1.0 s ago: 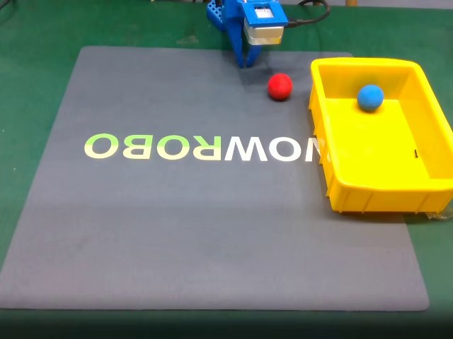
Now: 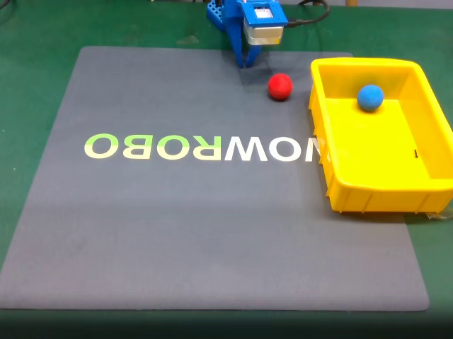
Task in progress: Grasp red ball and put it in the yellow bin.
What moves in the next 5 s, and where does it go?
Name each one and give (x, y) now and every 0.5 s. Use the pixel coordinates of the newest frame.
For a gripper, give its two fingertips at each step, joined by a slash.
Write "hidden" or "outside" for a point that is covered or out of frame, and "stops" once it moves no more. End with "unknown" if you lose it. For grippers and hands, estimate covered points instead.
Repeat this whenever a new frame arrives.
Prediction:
red ball: (280, 86) (280, 86) (280, 86) (280, 86) (280, 86) (280, 86) (279, 87) (272, 88) (265, 74) (377, 35) (407, 45)
blue gripper: (241, 67)/(248, 66) (241, 67)/(250, 67) (239, 69)/(261, 67) (240, 74)/(286, 69) (249, 86)/(296, 78) (257, 96)/(303, 87) (259, 100)/(297, 95) (261, 101)/(283, 98) (253, 88)/(276, 88) (369, 52)/(395, 46) (400, 63)/(427, 54)

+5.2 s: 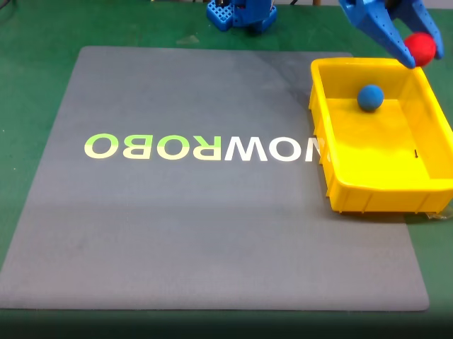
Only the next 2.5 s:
red ball: (419, 49) (366, 126) (338, 125) stops
blue gripper: (413, 67)/(440, 57) (408, 69)/(452, 49) outside (234, 56)/(242, 56) (238, 64)/(245, 64) (239, 69)/(246, 69)

